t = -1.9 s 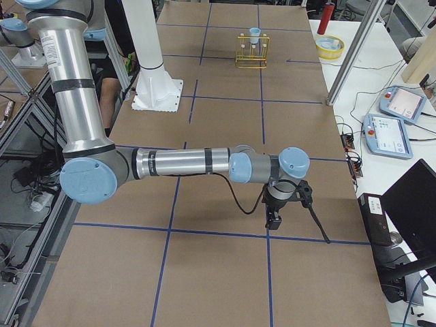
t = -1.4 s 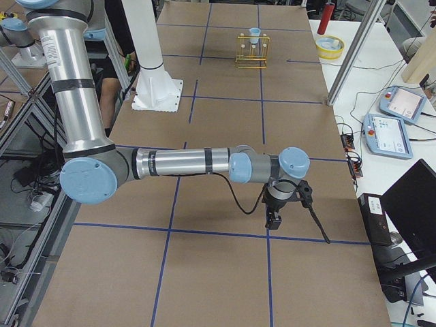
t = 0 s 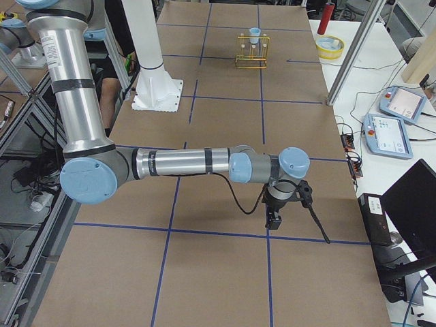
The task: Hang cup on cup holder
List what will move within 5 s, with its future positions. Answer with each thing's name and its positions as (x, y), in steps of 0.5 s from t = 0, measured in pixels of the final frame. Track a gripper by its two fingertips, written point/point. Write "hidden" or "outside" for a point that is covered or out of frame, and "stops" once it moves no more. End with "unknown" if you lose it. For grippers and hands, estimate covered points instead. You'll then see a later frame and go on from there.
robot's left gripper: outside/(253, 3) (251, 10)/(252, 16) (247, 16)/(248, 22) (244, 23)/(247, 29) (246, 23)/(249, 28) (247, 24)/(251, 29) (248, 27)/(252, 32) (249, 31)/(253, 36) (250, 34)/(254, 39) (251, 36)/(256, 42) (251, 37)/(256, 43)

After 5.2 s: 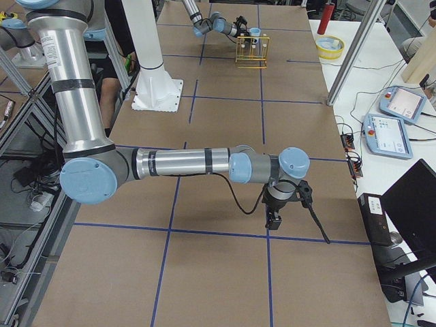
light blue cup: (255, 35) (255, 35) (255, 35) (256, 35) (256, 33) (258, 24) (257, 16) (255, 10) (253, 3) stops
robot's left gripper: (251, 37)/(255, 43) (251, 37)/(255, 43) (251, 37)/(255, 43) (252, 37)/(256, 42) (255, 36)/(258, 40) (258, 28)/(261, 32) (255, 20)/(257, 21) (254, 12)/(256, 7) (252, 7)/outside stops

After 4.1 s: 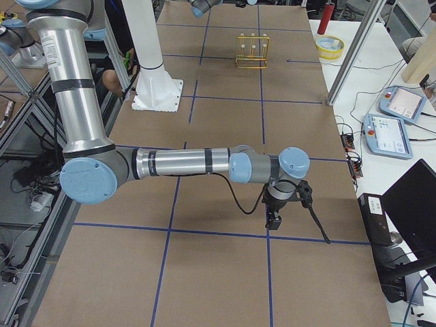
light blue cup: (252, 1) (251, 1) (251, 1) (250, 3) (248, 8) (246, 13) (244, 19) (243, 25) (243, 27) (243, 28) (243, 33)
robot's left gripper: (252, 6)/outside (251, 6)/outside (251, 5)/outside (250, 7)/outside (249, 13)/(251, 5) (246, 18)/(248, 10) (246, 23)/(246, 16) (245, 28)/(245, 21) (244, 31)/(245, 24) stops

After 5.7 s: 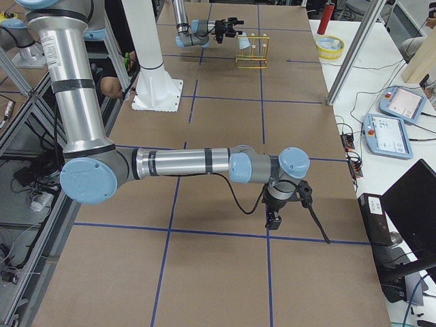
robot's left gripper: (242, 34)/(243, 25) (242, 32)/(243, 23) (240, 27)/(243, 16) (242, 26)/(246, 12) (248, 19)/(251, 3) (256, 10)/outside (260, 7)/outside (257, 6)/outside outside outside outside

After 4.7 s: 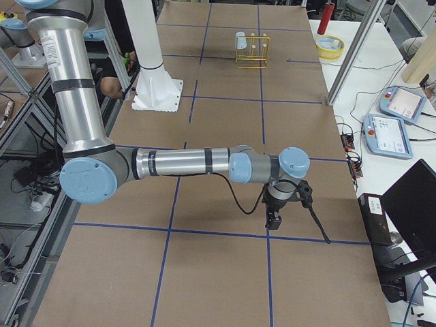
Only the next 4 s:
robot's left gripper: outside outside outside outside stops

